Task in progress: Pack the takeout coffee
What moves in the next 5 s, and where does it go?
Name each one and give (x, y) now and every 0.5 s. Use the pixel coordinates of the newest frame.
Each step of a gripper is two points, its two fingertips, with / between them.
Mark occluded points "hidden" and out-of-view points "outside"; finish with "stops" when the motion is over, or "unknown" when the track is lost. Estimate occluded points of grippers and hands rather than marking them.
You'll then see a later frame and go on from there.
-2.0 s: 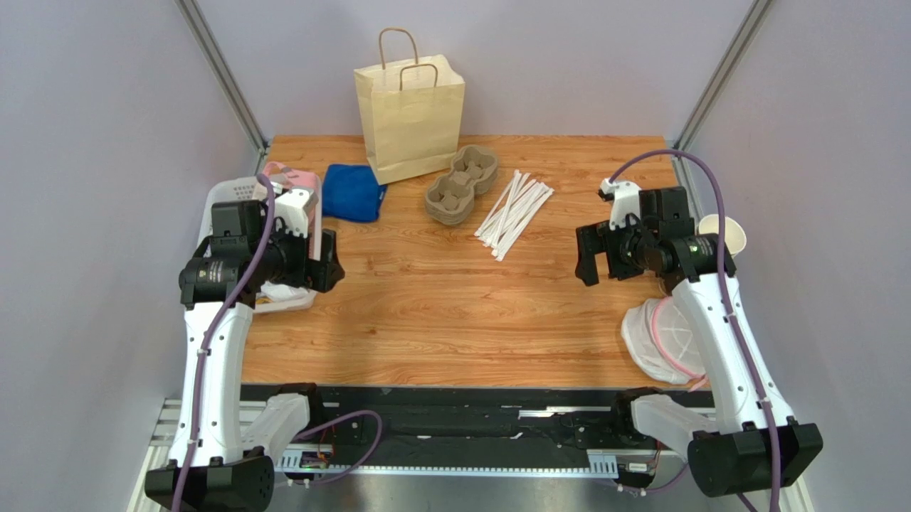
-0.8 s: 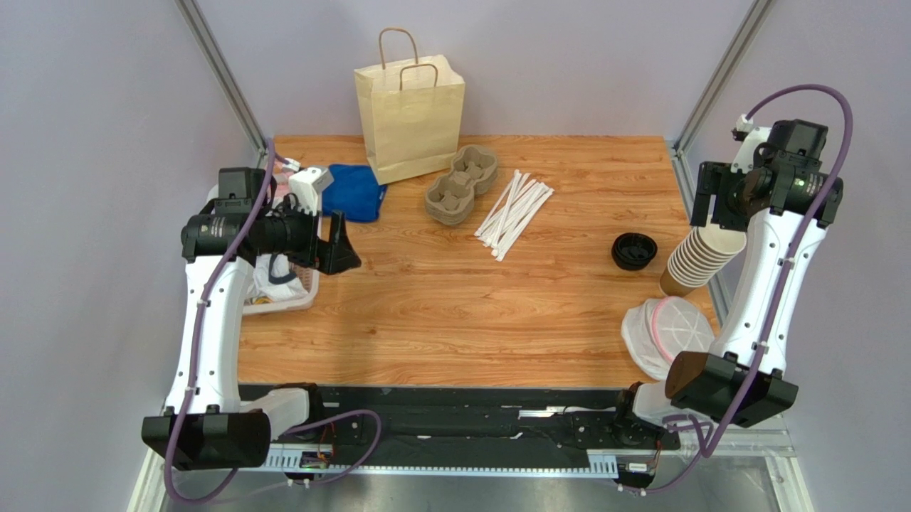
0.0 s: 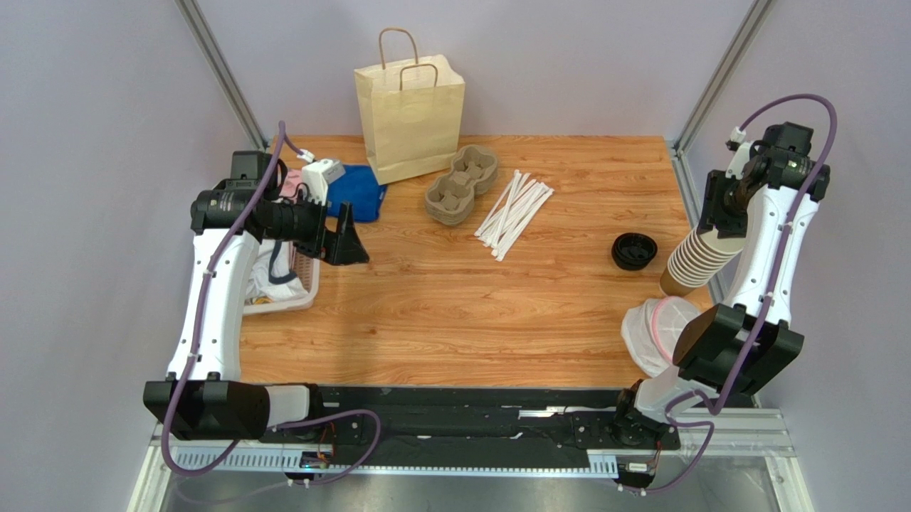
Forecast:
brown paper cup: (715, 245) (715, 245) (715, 245) (719, 242) (722, 220) (672, 180) (505, 252) (464, 283) (457, 294) stops
robot's left gripper: (341, 248)/(369, 258) (341, 246)/(369, 257) (341, 246)/(369, 257) (341, 245)/(369, 256) (340, 243)/(368, 254) (334, 238)/(365, 247) (312, 238)/(347, 241) stops
robot's right gripper: (701, 232)/(719, 235) (697, 232)/(713, 234) (704, 233)/(705, 233) (707, 233)/(707, 233) (725, 202)/(725, 202) (653, 171)/(653, 171) (493, 258)/(493, 258) (454, 289)/(454, 289) (446, 296)/(446, 295) (449, 303)/(450, 299) (447, 311)/(460, 281)

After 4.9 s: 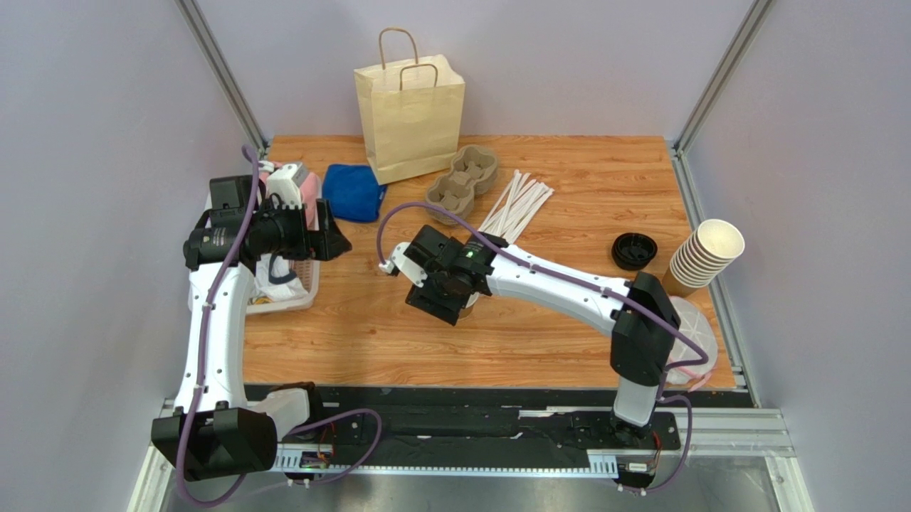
black cup lid: (633, 250) (633, 250) (633, 250) (633, 250) (633, 250) (633, 250) (629, 201) (536, 204) (471, 262) (444, 313) (441, 322)
robot's left gripper: (316, 244)/(350, 245) (321, 234)/(353, 238) (334, 236)/(361, 244) (337, 238)/(363, 245) (340, 241)/(364, 246) (341, 241)/(365, 246) (339, 241)/(364, 247) (327, 210)/(358, 242) (407, 245)/(409, 297) (435, 272)/(424, 321) (439, 319)/(434, 335)
robot's right gripper: (445, 316)/(456, 291) (562, 218)/(588, 202) (631, 242)/(647, 229) (629, 255)/(641, 243) (624, 259)/(634, 247) (625, 260)/(631, 253) (627, 234)/(627, 234) (536, 191)/(536, 191) (471, 272)/(471, 272) (449, 332)/(449, 332) (447, 340)/(447, 340)

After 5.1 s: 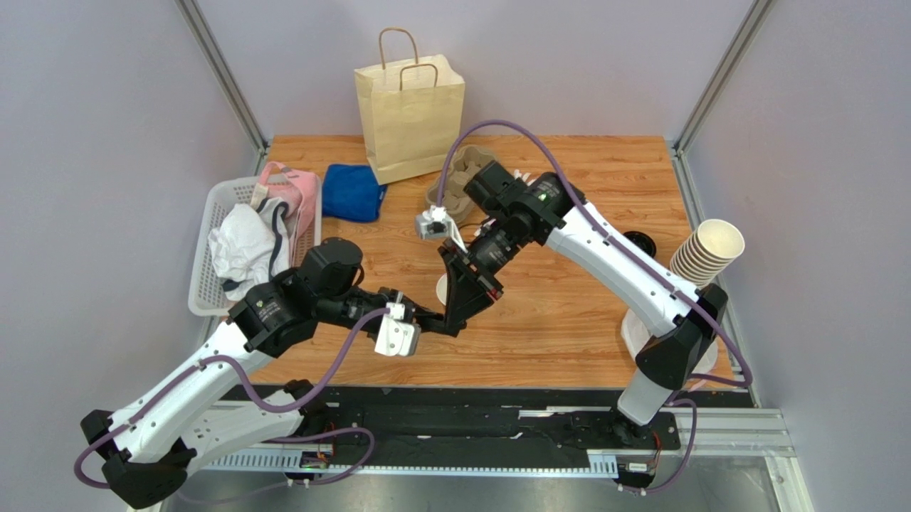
black cup lid: (441, 321) (443, 282) (447, 252) (450, 252) (448, 252) (448, 250) (448, 249) (447, 249) (457, 249) (465, 269) (460, 281)
robot's left gripper: (437, 320)/(434, 330) (438, 288)/(441, 295) (446, 259)/(449, 262) (449, 258)/(451, 259) (449, 258)/(451, 258) (449, 256)/(451, 255) (449, 255)/(451, 254) (448, 255)/(451, 254) (415, 259)/(427, 257) (382, 250)/(400, 254) (379, 251)/(397, 254)
robot's right gripper: (449, 323)/(448, 321) (506, 234)/(523, 217) (494, 224)/(510, 210) (471, 244)/(483, 229) (469, 244)/(478, 233) (467, 242)/(474, 233) (465, 240)/(471, 234) (464, 237)/(464, 237) (474, 232)/(474, 232) (478, 257)/(478, 257) (470, 267)/(470, 267)

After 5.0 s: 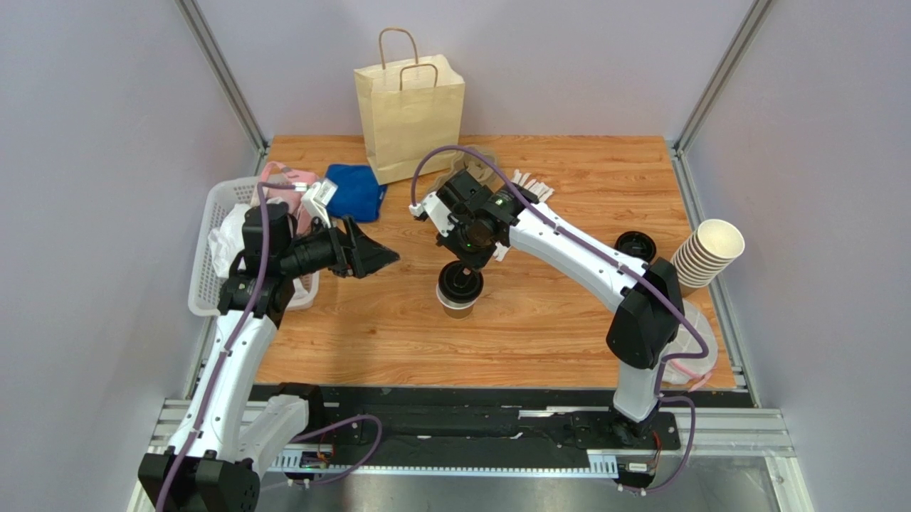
robot's left gripper: (379, 251)/(397, 254) (379, 250)/(397, 251) (388, 260)/(401, 259) (416, 276)/(420, 275) (436, 286)/(437, 284) (448, 284)/(449, 283) (455, 281)/(456, 280) (461, 285)/(461, 285) stops

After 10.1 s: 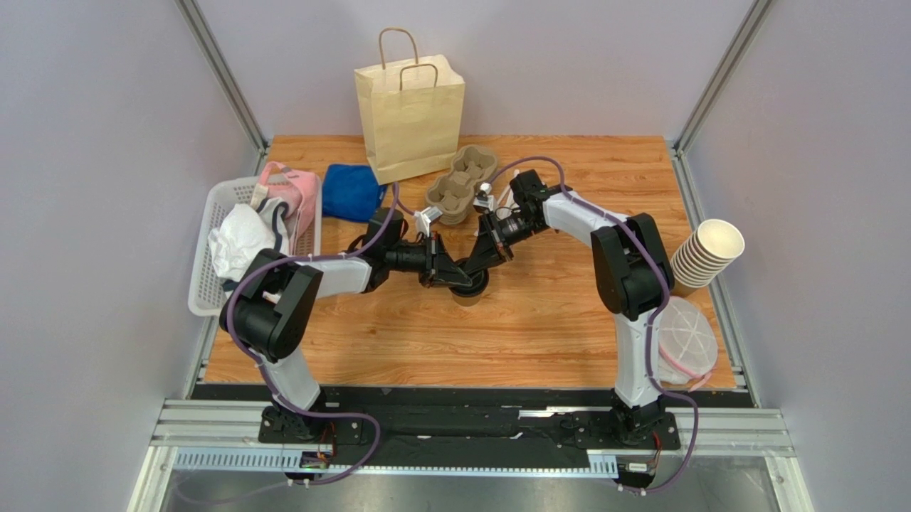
robot's left gripper: (471, 284)/(471, 284) (471, 267)/(473, 266) (457, 248)/(468, 262) (450, 265)/(460, 281) (462, 253)/(466, 274) (471, 256)/(474, 276) (473, 260)/(475, 279) (474, 262)/(475, 276) (472, 264)/(473, 276) (469, 269)/(469, 280) (464, 274)/(465, 289)
robot's right gripper: (466, 270)/(466, 270) (475, 249)/(478, 250) (495, 259)/(499, 259) (494, 267)/(498, 267) (492, 270)/(497, 270) (489, 267)/(494, 267) (486, 271)/(491, 271) (486, 272)/(489, 272) (485, 274)/(486, 273) (479, 275)/(480, 275) (471, 272)/(475, 272)

